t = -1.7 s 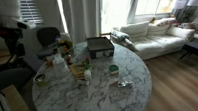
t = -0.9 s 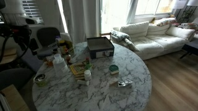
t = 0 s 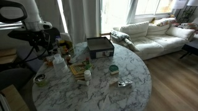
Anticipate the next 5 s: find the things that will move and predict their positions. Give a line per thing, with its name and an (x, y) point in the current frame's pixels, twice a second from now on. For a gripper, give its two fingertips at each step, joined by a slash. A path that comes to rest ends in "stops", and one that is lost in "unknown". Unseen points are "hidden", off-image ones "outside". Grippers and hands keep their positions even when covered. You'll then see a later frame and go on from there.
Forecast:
small translucent plastic cup: (58, 57) (58, 57) (58, 57) (57, 58) (56, 56) (46, 56) (36, 60) (35, 66) (35, 72) (39, 73) (40, 73)
gripper: (50, 54)/(39, 52) (59, 56)/(49, 54) (62, 59)/(53, 56) (62, 60)/(54, 57) (60, 59)/(55, 58) (50, 55)/(45, 54) (39, 63)/(34, 62) (40, 65)/(34, 64) (38, 70)/(32, 69) (43, 71)/(38, 71) (46, 71)/(40, 70)

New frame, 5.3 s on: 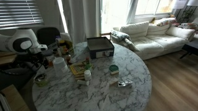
gripper: (46, 68)/(38, 67) (41, 63)/(32, 61) (44, 61)/(35, 58) (45, 61)/(36, 58) (52, 59)/(44, 56) (60, 61)/(53, 58) (61, 63)/(55, 59) (61, 63)/(56, 59) (62, 63)/(56, 59) (63, 62)/(56, 58) (62, 61)/(56, 58)

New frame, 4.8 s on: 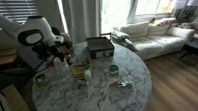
large translucent plastic jug: (62, 66) (62, 66) (62, 66) (60, 67) (57, 67) (55, 64) (56, 64) (56, 66) (55, 67) stops
gripper: (63, 61)/(56, 57) (62, 62)/(55, 58) (62, 62)/(55, 58) (61, 62)/(54, 59) (59, 58)/(50, 58) (57, 56)/(47, 59) (59, 55)/(50, 59) (61, 53)/(53, 56) (61, 52)/(54, 55) (62, 55)/(55, 56) (59, 58)/(53, 54)

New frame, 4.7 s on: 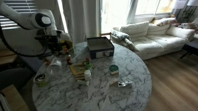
large translucent plastic jug: (54, 67) (54, 67) (54, 67) (54, 67) (54, 67) (56, 66) (57, 66) (59, 67) (59, 66) (59, 67) (57, 69)
gripper: (61, 55)/(54, 54) (58, 62)/(53, 56) (58, 63)/(53, 57) (58, 65)/(55, 58) (57, 66)/(57, 58) (60, 65)/(60, 61) (62, 63)/(63, 62) (65, 62)/(65, 61) (64, 60)/(64, 59) stops

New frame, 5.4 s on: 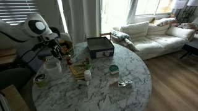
gripper: (61, 60)/(63, 56) (58, 56)/(59, 50) (51, 53)/(48, 48) (48, 53)/(44, 48) (42, 58)/(35, 51) (40, 65)/(33, 59) (40, 66)/(32, 59) (42, 69)/(34, 62) (46, 71)/(37, 65) (43, 71)/(37, 68) (45, 72)/(36, 67)

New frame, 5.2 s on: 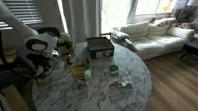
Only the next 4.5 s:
gripper: (44, 73)/(36, 69) (45, 73)/(36, 69) (45, 73)/(39, 71) (45, 74)/(38, 72) (47, 74)/(37, 70) (44, 75)/(39, 73) (45, 75)/(39, 73) (44, 74)/(41, 73) (44, 74)/(42, 73) (44, 73)/(43, 72)

